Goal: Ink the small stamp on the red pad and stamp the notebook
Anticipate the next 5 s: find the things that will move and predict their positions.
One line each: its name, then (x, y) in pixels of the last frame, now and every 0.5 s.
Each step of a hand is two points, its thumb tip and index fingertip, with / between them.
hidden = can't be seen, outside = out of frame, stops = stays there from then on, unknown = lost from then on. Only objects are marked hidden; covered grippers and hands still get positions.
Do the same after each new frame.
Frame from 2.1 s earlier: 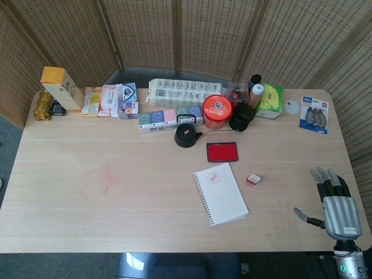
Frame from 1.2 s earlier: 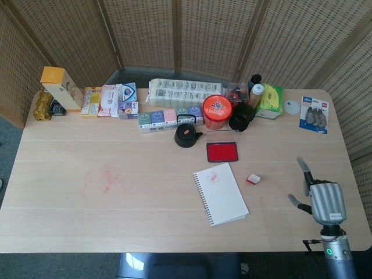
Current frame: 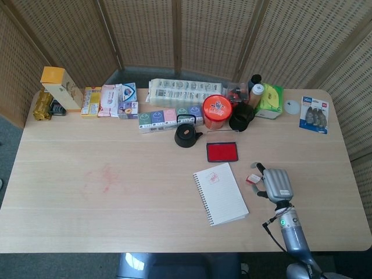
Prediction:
small white and red stamp: (253, 179) (253, 179) (253, 179) (253, 179) (253, 179) (253, 179) (252, 178) (246, 176) (234, 168) (222, 158) (216, 152)
right robot hand: (253, 185)/(252, 167) (252, 181)/(252, 169) (253, 181)/(253, 171) (253, 181)/(253, 174) (253, 181)/(253, 175) (253, 180)/(254, 175) (252, 180)/(253, 175) (247, 178)/(247, 172) (235, 170)/(235, 165) (222, 160)/(222, 155) (216, 155)/(216, 149)

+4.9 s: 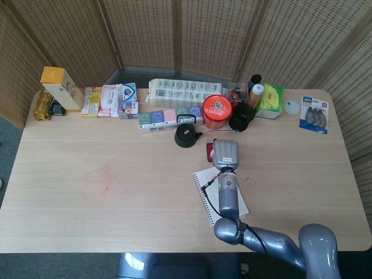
small white and red stamp: (216, 153) (216, 149) (221, 151) (222, 152) (223, 152) (223, 153) (224, 155) (222, 156) (223, 157) (223, 167) (227, 172)
right robot hand: (216, 155)/(216, 150) (215, 152)/(215, 146) (220, 153)/(220, 148) (221, 155)/(221, 149) (222, 154)/(222, 149) (223, 155)/(223, 150) (223, 157)/(223, 152) (221, 158)/(221, 153) (222, 159)/(221, 154) (223, 169)/(222, 164) (227, 174)/(225, 169)

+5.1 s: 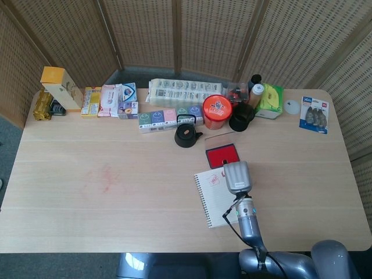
small white and red stamp: (227, 173) (227, 173) (226, 174) (226, 174) (226, 175) (226, 174) (225, 169) (244, 156) (258, 157) (256, 160) (255, 160)
right robot hand: (227, 175)/(226, 170) (227, 176)/(225, 170) (227, 176)/(225, 171) (227, 176)/(224, 171) (226, 177)/(224, 172) (226, 177)/(223, 171) (225, 171)/(224, 165) (245, 159)/(244, 153) (259, 160)/(259, 153) (258, 163)/(257, 156) (257, 163)/(256, 155)

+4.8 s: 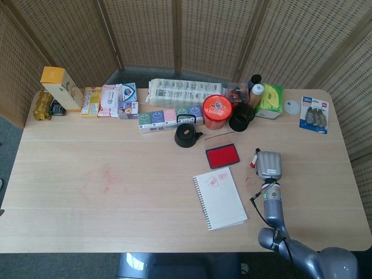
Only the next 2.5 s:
right robot hand: (257, 163)/(256, 156) (258, 163)/(256, 153) (259, 163)/(258, 151) (258, 161)/(256, 144) (255, 171)/(263, 144) (280, 191)/(295, 155)
left robot hand: (3, 210)/(0, 173) (3, 211)/(0, 174) (3, 211)/(0, 174) (3, 211)/(0, 174) (5, 214)/(0, 177) (5, 220)/(0, 181)

